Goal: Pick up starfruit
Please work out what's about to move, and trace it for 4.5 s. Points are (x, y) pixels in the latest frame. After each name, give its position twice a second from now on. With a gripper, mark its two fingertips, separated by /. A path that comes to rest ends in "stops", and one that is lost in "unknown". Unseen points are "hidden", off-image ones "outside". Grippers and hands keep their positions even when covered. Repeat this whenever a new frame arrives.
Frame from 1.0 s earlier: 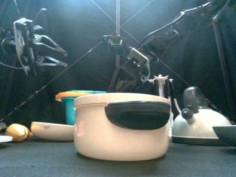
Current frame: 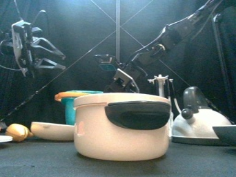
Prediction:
teal bucket with orange handle: (82, 112) (79, 112) (77, 112) (74, 112) stops
left gripper: (65, 57)/(65, 68) (64, 59)/(64, 69) (64, 60)/(64, 71) (63, 62)/(63, 72) (63, 62)/(63, 72) (63, 62)/(63, 73) (62, 63)/(62, 74) stops
right gripper: (92, 115)/(108, 119) (92, 118)/(107, 122) (92, 121)/(107, 125) (92, 124)/(106, 128) (95, 124)/(110, 128) (90, 125)/(104, 130) (84, 127)/(98, 131) (87, 122)/(101, 126) (89, 117)/(104, 121) (90, 114)/(105, 118)

